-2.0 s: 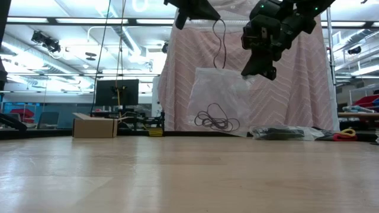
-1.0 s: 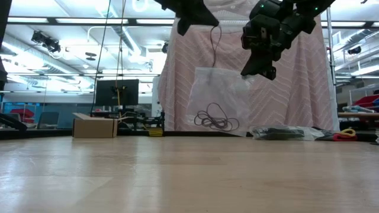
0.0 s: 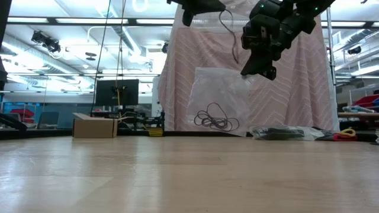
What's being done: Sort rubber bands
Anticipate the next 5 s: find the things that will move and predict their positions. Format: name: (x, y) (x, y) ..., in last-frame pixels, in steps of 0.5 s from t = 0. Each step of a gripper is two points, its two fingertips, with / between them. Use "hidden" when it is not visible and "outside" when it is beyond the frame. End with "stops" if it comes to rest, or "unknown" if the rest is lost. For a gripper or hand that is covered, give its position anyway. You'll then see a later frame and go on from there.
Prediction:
clear plastic bag with rubber bands: (219, 102) (219, 102) (219, 102) (220, 102) (224, 105) (228, 107) (229, 108) (228, 108) (228, 107) (227, 105) (226, 101)
dark rubber band: (230, 35) (228, 39) (225, 43) (223, 46) (222, 46) (222, 47) (224, 46) (226, 49) (230, 55) (228, 54) (222, 52)
robot's left gripper: (225, 9)/(225, 9) (224, 12)/(224, 12) (217, 25)/(217, 25) (220, 20)/(220, 20) (216, 21)/(216, 21) (215, 19)/(215, 19) (223, 23)/(223, 23) (225, 25)/(225, 25) (231, 29)/(231, 29) (232, 33)/(232, 33) (229, 22)/(229, 22)
robot's right gripper: (242, 77)/(242, 77) (242, 77)/(242, 77) (242, 76)/(242, 76) (242, 77)/(242, 77) (241, 83)/(241, 83) (246, 87)/(246, 87) (246, 87)/(246, 87) (245, 87)/(245, 87) (245, 87)/(245, 87) (242, 80)/(242, 80) (250, 73)/(250, 73)

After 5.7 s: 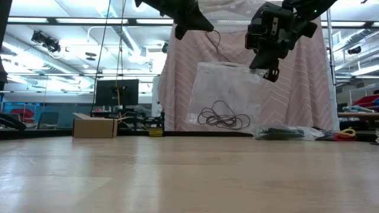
clear plastic bag with rubber bands: (225, 96) (224, 96) (226, 102) (232, 111) (235, 115) (237, 114) (236, 113) (228, 111) (218, 110) (212, 111) (206, 111)
dark rubber band: (214, 49) (224, 27) (232, 55) (240, 117) (243, 142) (243, 142) (229, 130) (213, 91) (205, 60) (204, 58) (203, 57)
robot's left gripper: (213, 29)/(213, 29) (217, 13)/(217, 13) (222, 3)/(222, 3) (215, 31)/(215, 31) (232, 106)/(232, 106) (227, 145)/(233, 144) (220, 138)/(221, 138) (205, 54)/(205, 54) (201, 24)/(201, 24) (203, 22)/(203, 22) (201, 25)/(201, 25)
robot's right gripper: (251, 71)/(251, 71) (249, 71)/(249, 71) (249, 71)/(249, 71) (255, 88)/(255, 88) (255, 95)/(255, 95) (257, 93)/(257, 93) (255, 91)/(255, 91) (245, 83)/(245, 83) (232, 98)/(232, 98) (216, 93)/(216, 93) (216, 89)/(216, 89)

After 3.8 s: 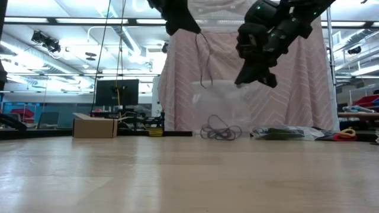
clear plastic bag with rubber bands: (221, 110) (215, 110) (208, 111) (203, 111) (203, 111) (203, 111) (203, 111) (197, 108) (190, 103) (184, 93) (179, 77)
dark rubber band: (205, 60) (204, 59) (204, 57) (203, 56) (203, 54) (203, 54) (201, 54) (197, 63) (192, 76) (187, 84) (181, 84)
robot's left gripper: (200, 31)/(200, 31) (204, 20)/(204, 20) (202, 24)/(202, 24) (201, 25)/(201, 25) (203, 24)/(203, 24) (202, 24)/(202, 24) (202, 21)/(202, 21) (197, 29)/(197, 29) (190, 44)/(190, 44) (188, 58)/(188, 57) (194, 29)/(194, 25)
robot's right gripper: (236, 86)/(236, 86) (218, 99)/(218, 99) (216, 89)/(216, 89) (217, 90)/(217, 90) (217, 90)/(217, 90) (217, 89)/(217, 89) (217, 90)/(217, 90) (217, 89)/(217, 89) (210, 80)/(210, 80) (208, 76)/(208, 76) (197, 57)/(197, 58)

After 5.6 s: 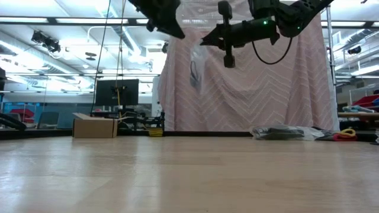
clear plastic bag with rubber bands: (198, 65) (201, 63) (203, 62) (201, 63) (196, 64) (192, 66) (184, 71) (183, 71) (185, 69) (188, 67) (190, 64)
dark rubber band: (195, 73) (198, 70) (200, 69) (198, 69) (192, 71) (187, 73) (173, 80) (167, 80) (169, 76) (171, 73) (174, 69)
robot's left gripper: (183, 38)/(185, 37) (190, 33)/(193, 33) (195, 36)/(199, 37) (196, 38)/(199, 40) (196, 40)/(196, 40) (189, 41)/(189, 41) (180, 43)/(180, 43) (176, 44)/(176, 44) (181, 35)/(181, 35) (186, 34)/(186, 34) (188, 33)/(188, 33)
robot's right gripper: (201, 42)/(201, 42) (202, 38)/(202, 38) (201, 34)/(201, 35) (201, 33)/(201, 34) (199, 32)/(199, 33) (197, 35)/(197, 40) (198, 26)/(196, 38) (193, 27)/(193, 33) (193, 26)/(192, 31) (192, 25)/(192, 29) (193, 29)/(193, 29)

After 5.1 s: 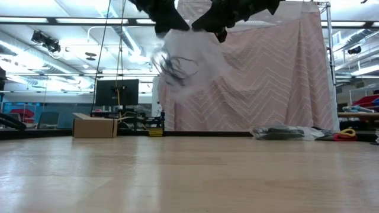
clear plastic bag with rubber bands: (191, 64) (178, 43) (173, 35) (203, 77) (247, 106) (271, 120) (274, 115) (268, 124) stops
dark rubber band: (175, 68) (169, 49) (169, 45) (200, 92) (241, 116) (261, 124) stops
robot's left gripper: (188, 30)/(188, 30) (181, 6)/(181, 6) outside (168, 11)/(168, 7) (168, 12)/(169, 7) (170, 18)/(170, 14) (170, 14)/(169, 9) (158, 8)/(158, 2) outside outside outside
robot's right gripper: (194, 30)/(194, 31) (195, 31)/(195, 32) (200, 44)/(200, 44) (218, 70)/(219, 70) (275, 103)/(276, 103) (289, 109)/(293, 111) (273, 76)/(279, 83) (282, 24)/(284, 32) outside outside outside

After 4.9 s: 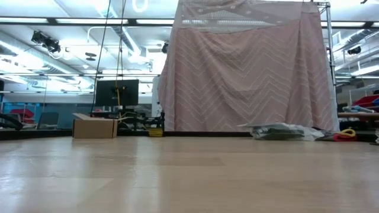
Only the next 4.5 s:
robot's left gripper: outside (100, 30)/(99, 20) (105, 56)/(104, 46) (104, 69)/(105, 61) stops
robot's right gripper: outside outside (306, 7)/(302, 14) stops

